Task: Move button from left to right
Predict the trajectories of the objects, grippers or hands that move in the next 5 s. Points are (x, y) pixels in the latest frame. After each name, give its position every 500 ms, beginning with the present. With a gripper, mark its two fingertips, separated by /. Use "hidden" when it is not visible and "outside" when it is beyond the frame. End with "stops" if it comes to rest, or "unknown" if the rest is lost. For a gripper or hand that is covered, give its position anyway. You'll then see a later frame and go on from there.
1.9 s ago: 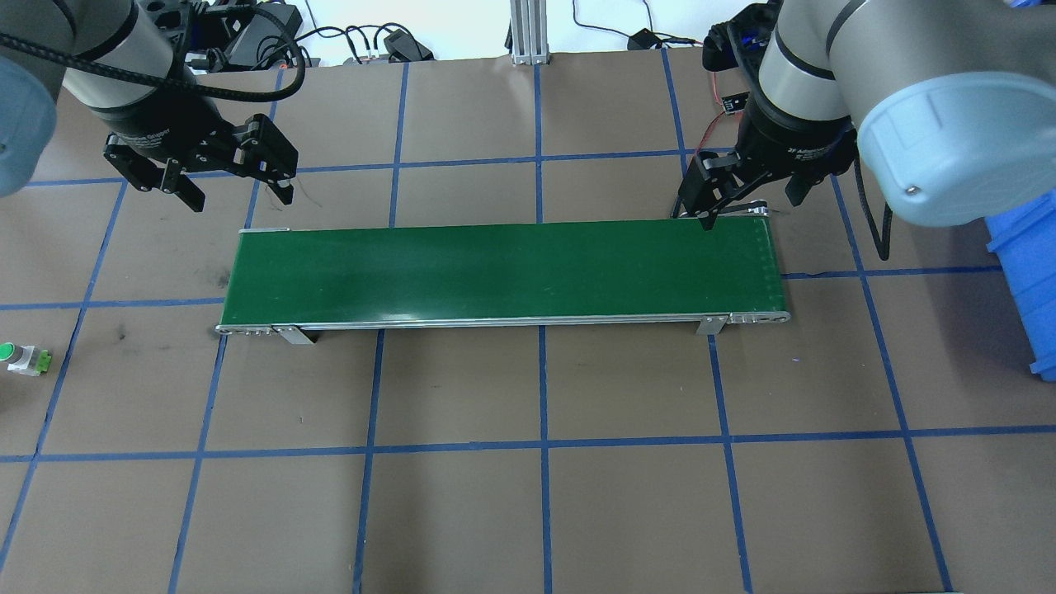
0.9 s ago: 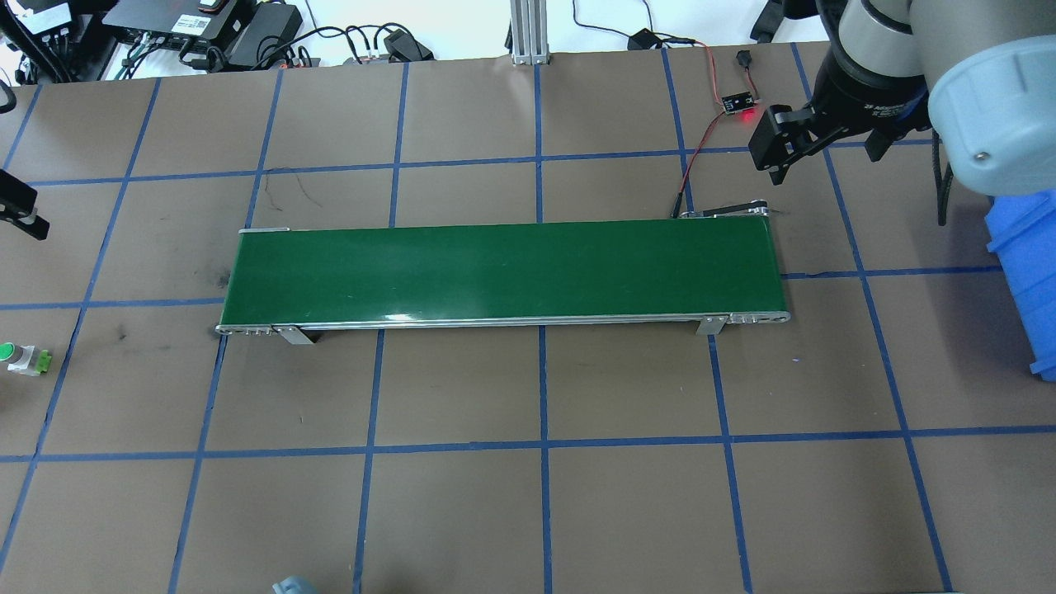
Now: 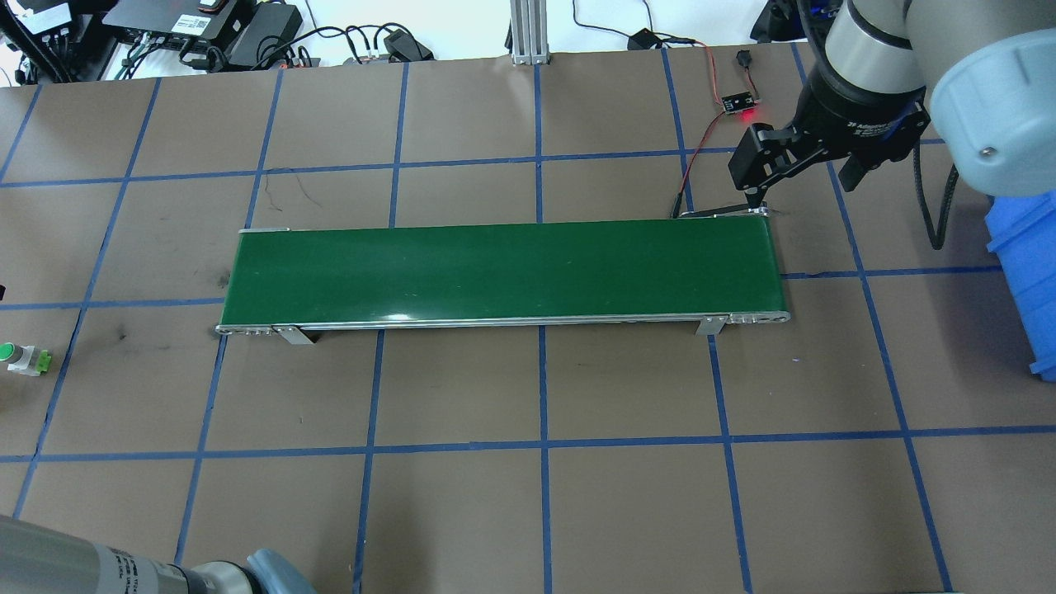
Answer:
green-capped push button: (25, 358) (25, 358) (25, 358) (25, 358) (25, 358) (14, 353) (2, 306) (96, 239) (184, 231) (226, 257) (241, 270)
left gripper: (0, 304)/(0, 297) (0, 335)/(21, 329) (0, 356)/(33, 348) (5, 364)/(47, 355) (13, 369)/(50, 360) (5, 362)/(39, 356) (1, 315)/(21, 308) (88, 244)/(121, 243) (172, 235)/(209, 235) (213, 262)/(248, 262) (224, 279)/(261, 276)

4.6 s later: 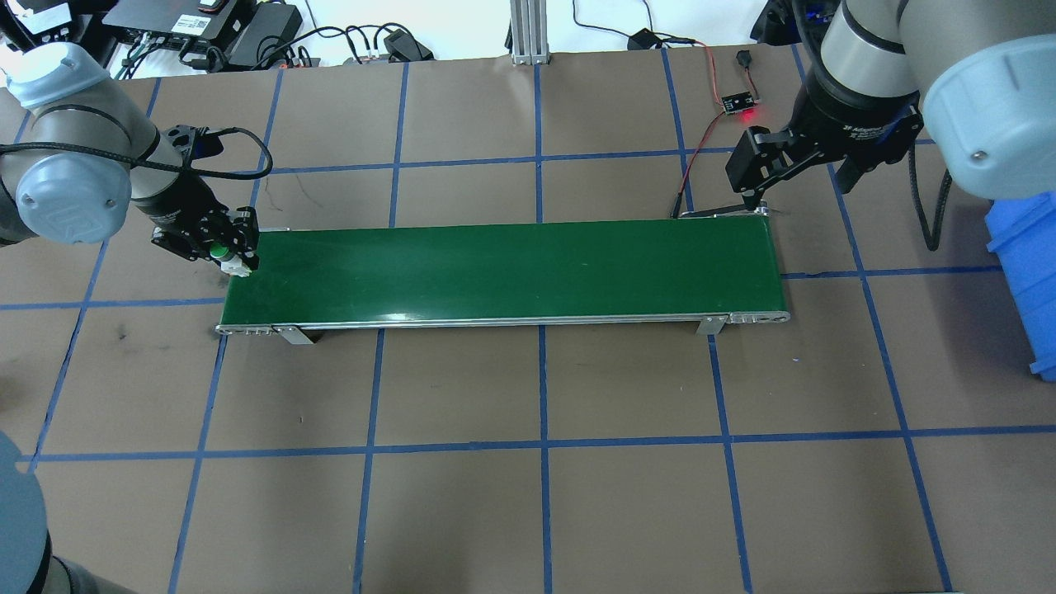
green-capped push button: (231, 261) (242, 271) (261, 277) (300, 273) (337, 272) (373, 271) (410, 270) (445, 269) (479, 268) (512, 267) (547, 267)
left gripper: (218, 266)/(252, 266) (224, 281)/(262, 277) (226, 291)/(275, 283) (198, 286)/(275, 275) (152, 274)/(240, 267) (178, 261)/(265, 252) (220, 257)/(305, 253) stops
right gripper: (752, 208)/(845, 193) (753, 209)/(846, 193) (754, 210)/(846, 193) (753, 212)/(845, 194) (748, 216)/(837, 199) (744, 217)/(832, 201) (742, 215)/(829, 200) (729, 208)/(812, 193) (702, 214)/(778, 202) (681, 218)/(753, 212) (670, 216)/(741, 216)

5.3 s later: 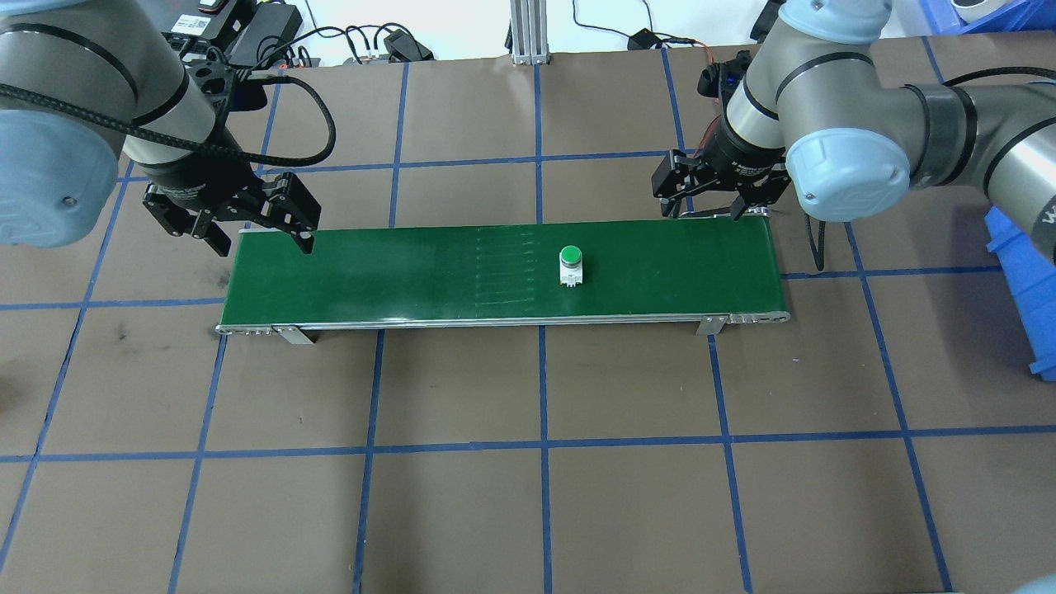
green-capped push button: (571, 266) (601, 266) (640, 264) (680, 262) (714, 262) (791, 223) (937, 188) (1049, 183) hidden hidden hidden
right gripper: (665, 216)/(736, 218) (638, 226)/(711, 231) (623, 233)/(692, 239) (649, 250)/(711, 248) (693, 263)/(732, 257) (771, 227)/(809, 217) (916, 193)/(950, 183) (1026, 186)/(1054, 178) outside outside outside

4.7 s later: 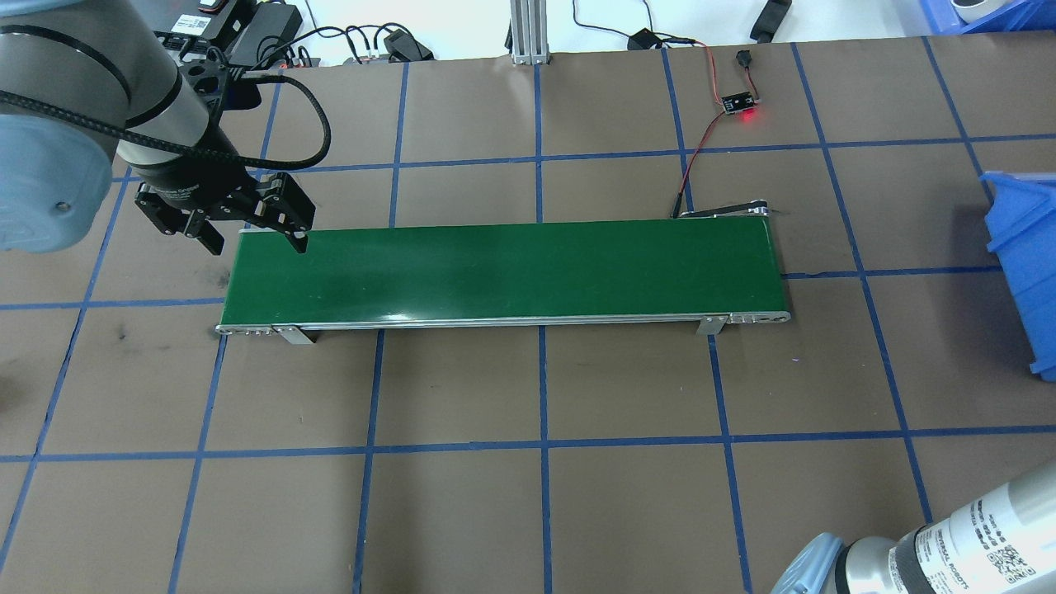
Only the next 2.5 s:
right gripper: outside outside outside outside (934, 145)/(1037, 124) (779, 170)/(881, 162)

